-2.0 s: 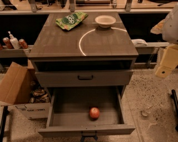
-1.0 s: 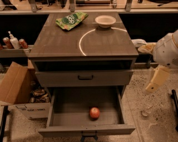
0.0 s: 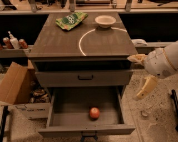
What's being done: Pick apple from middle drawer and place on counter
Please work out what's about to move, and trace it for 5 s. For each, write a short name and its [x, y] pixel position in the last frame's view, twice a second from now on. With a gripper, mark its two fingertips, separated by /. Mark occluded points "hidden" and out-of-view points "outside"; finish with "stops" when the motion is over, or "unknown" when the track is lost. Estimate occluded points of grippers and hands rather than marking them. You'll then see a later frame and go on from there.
robot gripper: [128, 58]/[134, 99] [127, 65]/[134, 104] [125, 75]/[133, 110] [123, 77]/[131, 112] [120, 86]/[128, 117] [118, 90]/[126, 120] [115, 92]/[122, 120] [111, 92]/[117, 119] [106, 93]/[112, 119] [103, 93]/[106, 118] [99, 93]/[102, 118]

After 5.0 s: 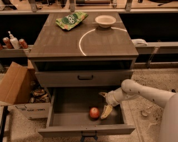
red apple: [95, 113] [95, 113] [95, 113] [95, 113] [95, 113] [94, 112] [94, 112] [97, 110] [103, 107] [107, 104] [112, 102]
robot gripper: [99, 93]/[102, 118] [97, 95]/[99, 119] [95, 96]/[98, 121] [94, 97]/[97, 122] [94, 99]/[97, 123] [93, 104]/[94, 119] [92, 105]/[93, 117] [94, 103]/[97, 116] [98, 100]/[104, 113] [103, 97]/[108, 111] [107, 94]/[113, 109]

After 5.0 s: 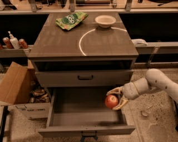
red apple: [112, 102] [112, 97] [113, 87] [115, 75] [116, 69] [117, 59] [116, 47] [110, 41] [105, 39] stops
robot gripper: [107, 94]/[113, 109] [107, 89]/[114, 104] [108, 78]/[115, 95] [109, 66]/[116, 84] [110, 60]/[117, 78] [112, 50]/[117, 68] [111, 38]/[115, 56] [107, 33]/[109, 49] [102, 31]/[103, 45] [102, 31]/[102, 45] [102, 31]/[101, 44]

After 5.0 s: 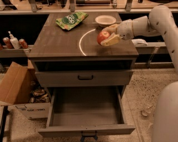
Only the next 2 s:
robot gripper: [102, 31]/[101, 44] [101, 31]/[100, 44] [100, 32]/[99, 44] [101, 30]/[100, 45] [105, 26]/[103, 50]

